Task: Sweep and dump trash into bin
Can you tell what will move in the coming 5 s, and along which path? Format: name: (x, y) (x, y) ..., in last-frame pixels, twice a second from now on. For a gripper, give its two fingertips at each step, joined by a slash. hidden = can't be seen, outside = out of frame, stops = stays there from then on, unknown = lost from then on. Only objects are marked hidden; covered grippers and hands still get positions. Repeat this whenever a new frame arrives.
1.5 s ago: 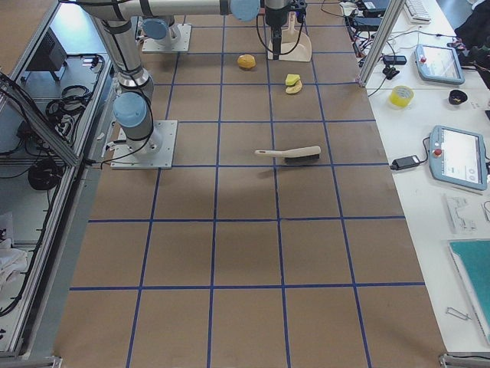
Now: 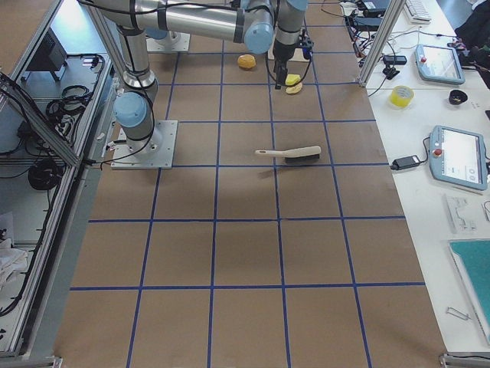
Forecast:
beige hand brush with black bristles: (292, 154) (292, 154) (292, 154) (292, 154) (292, 154) (292, 154) (294, 150) (297, 141) (299, 131) (294, 115) (290, 100)
robot's left gripper: outside outside outside (276, 2)/(291, 5) (285, 12)/(301, 14) (287, 19)/(302, 21) (285, 23)/(299, 24) (289, 24)/(295, 24) (292, 18)/(297, 19) (298, 19)/(304, 19) (296, 33)/(302, 33)
robot's right gripper: (276, 73)/(277, 89) (269, 124)/(276, 141) (265, 144)/(274, 160) (265, 148)/(272, 164) (266, 150)/(271, 163) (266, 150)/(271, 162) (267, 154)/(269, 160) (270, 152)/(271, 157) (275, 120)/(277, 125) (273, 98)/(273, 102) (266, 89)/(265, 92)

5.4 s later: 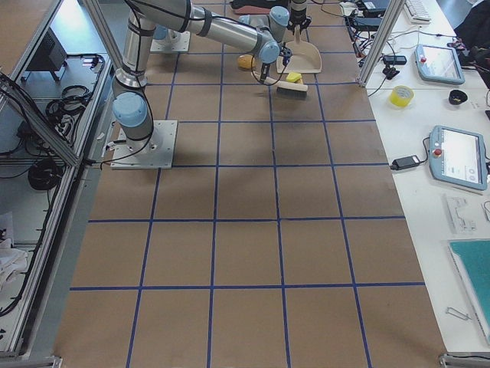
beige hand brush with black bristles: (286, 87) (291, 77) (295, 68) (298, 65) (290, 67) (268, 68) (246, 68) (232, 67) (238, 61) (243, 55) (246, 55)
beige dustpan: (299, 54) (299, 54) (299, 54) (298, 54) (292, 52) (278, 48) (265, 44) (255, 42) stops
yellow sponge piece: (293, 77) (297, 68) (301, 58) (302, 53) (296, 52) (284, 48) (271, 44) (262, 42) stops
pale curved peel piece: (296, 83) (300, 73) (305, 63) (306, 57) (301, 56) (287, 53) (274, 50) (264, 49) stops
orange bread roll: (246, 61) (246, 61) (246, 61) (246, 61) (246, 61) (246, 61) (246, 61) (246, 60) (248, 54) (250, 48) (251, 44)
robot's left gripper: (294, 35)/(300, 35) (294, 35)/(299, 34) (294, 35)/(299, 35) (294, 34)/(300, 33) (294, 23)/(300, 23) (284, 18)/(290, 19) (266, 22)/(271, 23) (257, 20)/(263, 20) (256, 23)/(261, 23) stops
robot's right gripper: (263, 79)/(262, 83) (269, 64)/(268, 68) (273, 56)/(272, 60) (276, 63)/(276, 67) (269, 71)/(270, 74) (240, 66)/(240, 69) (213, 56)/(212, 58) (208, 55)/(206, 57) (213, 51)/(211, 55) (220, 48)/(219, 52) (223, 44)/(223, 49)

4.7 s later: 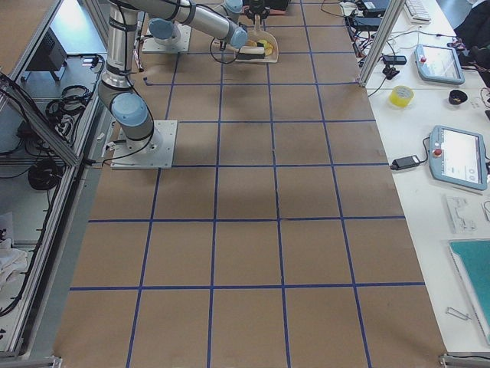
beige hand brush with black bristles: (246, 52) (247, 58) (248, 64) (253, 73) (271, 94) (284, 131) (291, 154) stops
beige dustpan: (256, 44) (258, 43) (259, 41) (263, 37) (274, 28) hidden hidden hidden hidden hidden hidden
yellow sponge piece: (263, 44) (264, 42) (265, 40) (269, 36) (281, 28) hidden hidden hidden hidden hidden hidden
pale curved peel piece: (267, 51) (267, 49) (268, 47) (271, 43) (282, 33) hidden hidden hidden hidden hidden hidden
robot's left gripper: (256, 25)/(261, 25) (256, 24)/(262, 24) (256, 25)/(262, 25) (261, 17)/(267, 17) (273, 1)/(279, 1) outside outside outside outside outside outside
robot's right gripper: (223, 46)/(222, 50) (222, 47)/(221, 51) (219, 55)/(218, 59) (228, 70)/(228, 73) (252, 106)/(253, 110) (264, 144)/(264, 149) (264, 154)/(264, 159) (264, 155)/(264, 160) (266, 155)/(267, 163) (270, 149)/(273, 166) (280, 137)/(283, 154)

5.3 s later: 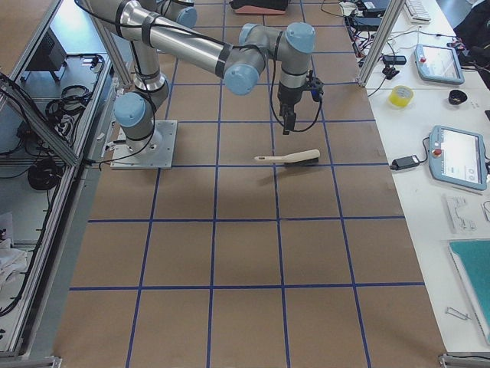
beige dustpan: hidden hidden hidden hidden hidden hidden hidden (301, 32) (304, 38) (301, 40) (297, 42)
robot's left gripper: outside outside outside outside outside outside (296, 4)/(302, 3) (294, 17)/(299, 17) (294, 24)/(299, 23) stops
robot's right gripper: (283, 117)/(286, 134) (286, 79)/(288, 96) (279, 55)/(280, 71) (275, 55)/(276, 71) (278, 51)/(279, 68) (276, 47)/(278, 63) (278, 48)/(280, 64) stops

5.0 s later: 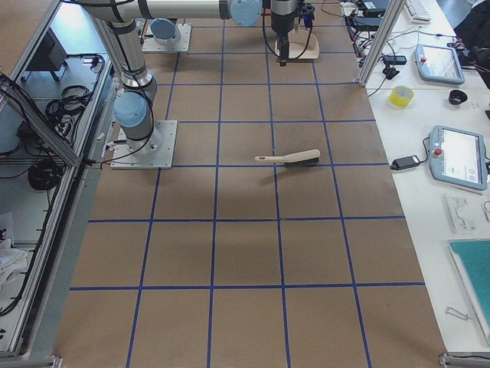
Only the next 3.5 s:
robot's left gripper: (293, 25)/(299, 25) (293, 25)/(299, 26) (291, 23)/(302, 24) (292, 7)/(307, 9) outside outside outside outside

